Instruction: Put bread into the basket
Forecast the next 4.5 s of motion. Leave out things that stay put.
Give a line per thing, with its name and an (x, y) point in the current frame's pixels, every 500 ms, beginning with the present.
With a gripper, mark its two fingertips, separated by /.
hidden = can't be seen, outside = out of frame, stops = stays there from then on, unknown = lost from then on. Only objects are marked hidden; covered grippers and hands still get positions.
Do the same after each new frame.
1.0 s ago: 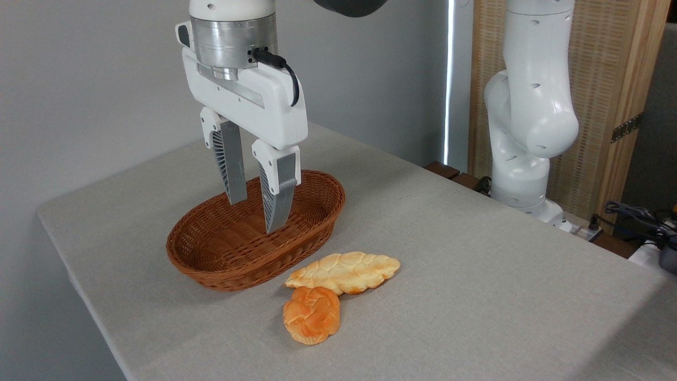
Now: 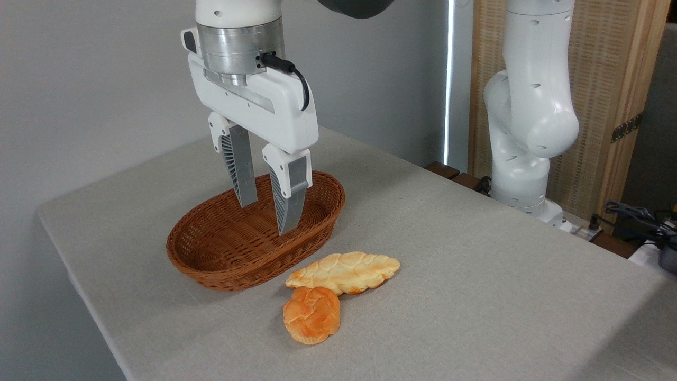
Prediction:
round orange bread roll: (311, 314) (311, 314) (311, 314) (310, 314) (306, 313) (300, 310) (299, 309) (292, 299) (255, 255) (225, 219)
robot gripper: (245, 206)/(282, 235) (248, 207)/(286, 235) (289, 244)/(324, 275) (299, 283)/(333, 316) (295, 299)/(325, 330) (292, 296)/(319, 324) (293, 297)/(314, 319) (288, 292)/(305, 308) (254, 248)/(268, 263) (226, 214)/(238, 228)

